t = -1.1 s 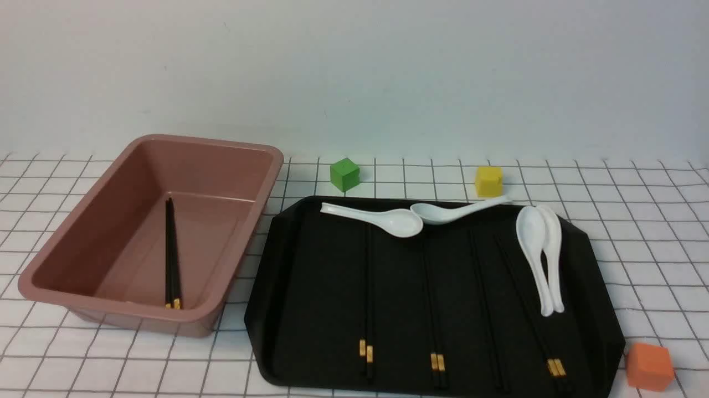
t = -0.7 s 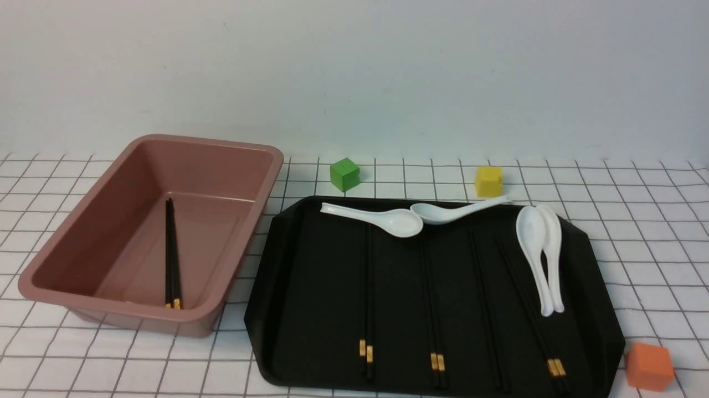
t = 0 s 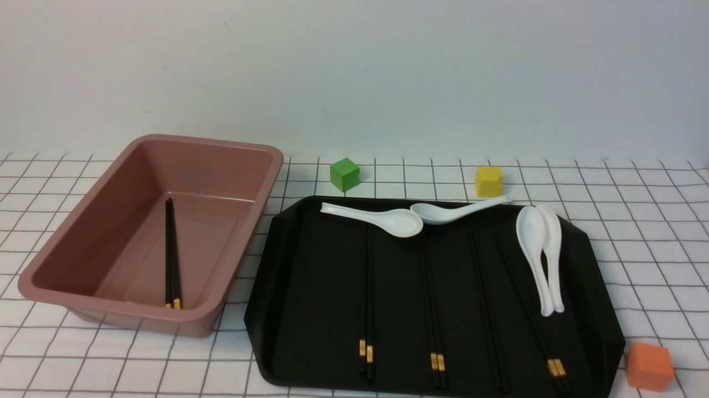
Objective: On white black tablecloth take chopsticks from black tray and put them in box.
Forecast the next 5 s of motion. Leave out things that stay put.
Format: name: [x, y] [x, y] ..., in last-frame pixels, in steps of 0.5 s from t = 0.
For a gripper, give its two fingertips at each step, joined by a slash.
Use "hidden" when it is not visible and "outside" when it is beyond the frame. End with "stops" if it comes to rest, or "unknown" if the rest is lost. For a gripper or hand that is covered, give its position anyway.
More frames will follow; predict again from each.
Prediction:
black chopstick pair with gold bands: [368, 301] [368, 301] [368, 301] [368, 301] [368, 301] [368, 301] [361, 287] [348, 261] [228, 228] [193, 235] [189, 246]
robot's left gripper: outside outside outside/[64, 396] outside [337, 359]/[339, 359] [356, 334]/[390, 335] [355, 341]/[386, 339] [362, 329]/[374, 328] [211, 232]/[224, 230] [178, 241]/[190, 238] [159, 202]/[167, 201]

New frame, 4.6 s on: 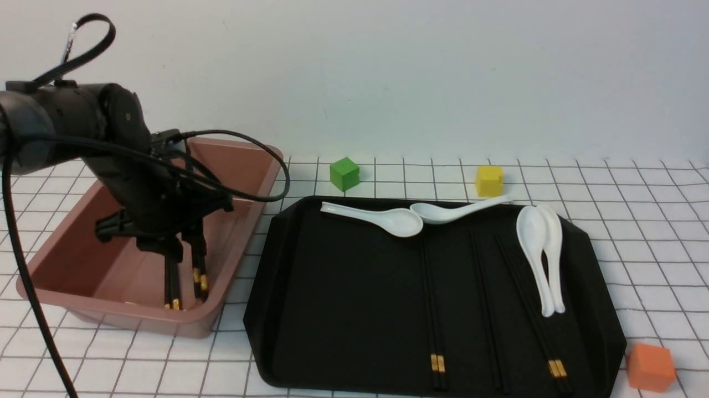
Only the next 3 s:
black chopstick pair with gold bands: [195, 241] [187, 248] stops
robot's left gripper: [182, 252]/[202, 247] [120, 170]/[120, 170] [48, 294]/[48, 294] outside outside outside outside

